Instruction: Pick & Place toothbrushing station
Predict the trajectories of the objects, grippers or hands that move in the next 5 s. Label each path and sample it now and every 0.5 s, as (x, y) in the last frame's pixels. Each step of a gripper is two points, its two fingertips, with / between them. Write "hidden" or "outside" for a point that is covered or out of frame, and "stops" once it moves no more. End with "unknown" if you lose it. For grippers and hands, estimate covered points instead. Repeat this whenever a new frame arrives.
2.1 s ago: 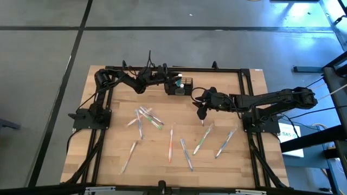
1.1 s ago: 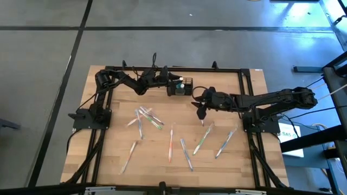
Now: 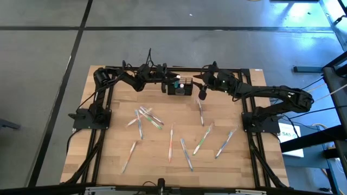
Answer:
robot's right gripper: (191, 81)/(193, 76) (186, 80)/(189, 74) (181, 81)/(183, 75) (181, 81)/(184, 75) (179, 81)/(183, 75) (178, 81)/(181, 76) (179, 80)/(180, 77) (178, 80)/(180, 78) (178, 81)/(179, 79) stops

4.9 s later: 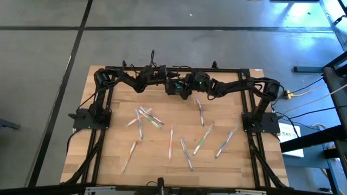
robot's left gripper: (180, 75)/(181, 79) (180, 78)/(181, 81) (180, 77)/(180, 80) (180, 77)/(180, 79) (180, 78)/(180, 80) (179, 79)/(179, 82) (181, 80)/(181, 83) stops
robot's right gripper: (177, 83)/(178, 80) (177, 83)/(178, 80) (177, 83)/(178, 80) (177, 83)/(180, 77) (178, 82)/(182, 75) (178, 82)/(182, 75) (178, 82)/(182, 75) (183, 77)/(188, 70) stops

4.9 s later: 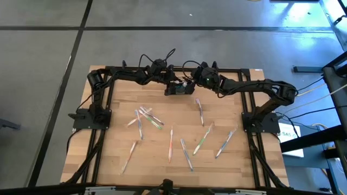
robot's left gripper: (182, 82)/(182, 85) (182, 80)/(182, 84) (182, 79)/(182, 83) (182, 73)/(182, 77) (174, 73)/(174, 77) (169, 83)/(169, 87) (170, 88)/(170, 92) (170, 89)/(169, 92) stops
robot's right gripper: (183, 77)/(188, 70) (183, 77)/(188, 70) (183, 77)/(188, 70) (183, 78)/(188, 70) (188, 78)/(192, 72) (188, 79)/(190, 77) (190, 77)/(190, 77) (189, 83)/(189, 83) (197, 92)/(197, 92) (202, 104)/(202, 104) (206, 109)/(206, 109)

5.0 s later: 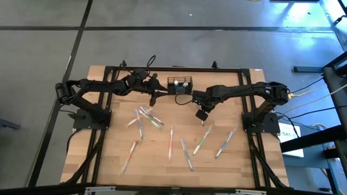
wrapped purple toothbrush: (201, 113) (201, 113) (201, 113) (201, 113) (201, 112) (203, 111) (203, 108) (197, 100) (191, 86) (189, 75) (189, 72)
robot's right gripper: (206, 109)/(206, 109) (205, 109)/(205, 109) (199, 109)/(202, 106) (198, 109)/(202, 105) (198, 109)/(202, 105) (200, 106)/(200, 106) (199, 104)/(200, 104) (194, 94)/(195, 94) (186, 82)/(187, 82) (188, 66)/(188, 66) (190, 61)/(190, 61)

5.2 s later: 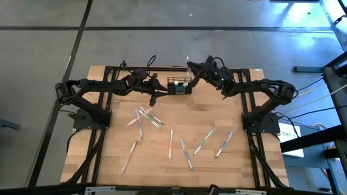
wrapped purple toothbrush: (189, 70) (188, 70) (188, 71) (187, 72) (187, 73) (187, 74) (187, 74) (187, 75) (187, 76) (186, 78) (186, 79)
robot's right gripper: (188, 62)/(188, 62) (187, 62)/(187, 62) (187, 63)/(187, 63) (186, 64)/(186, 64) (186, 64)/(186, 64) (185, 67)/(185, 67) (184, 68)/(186, 66) (184, 69)/(186, 65) (184, 68)/(187, 65) (185, 67)/(188, 63) (190, 68)/(194, 64)

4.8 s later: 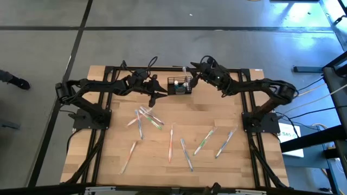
robot's left gripper: (168, 92)/(167, 96) (169, 99)/(168, 104) (168, 93)/(169, 101) (159, 97)/(163, 103) (148, 99)/(153, 103) (138, 110)/(145, 114) (131, 110)/(139, 113) (133, 111)/(140, 113) (132, 113)/(140, 114) (132, 114)/(138, 115) (134, 112)/(137, 113)
robot's right gripper: (187, 67)/(191, 63) (194, 69)/(198, 65) (197, 65)/(201, 60) (198, 62)/(202, 58) (198, 64)/(202, 59) (198, 65)/(202, 60) stops

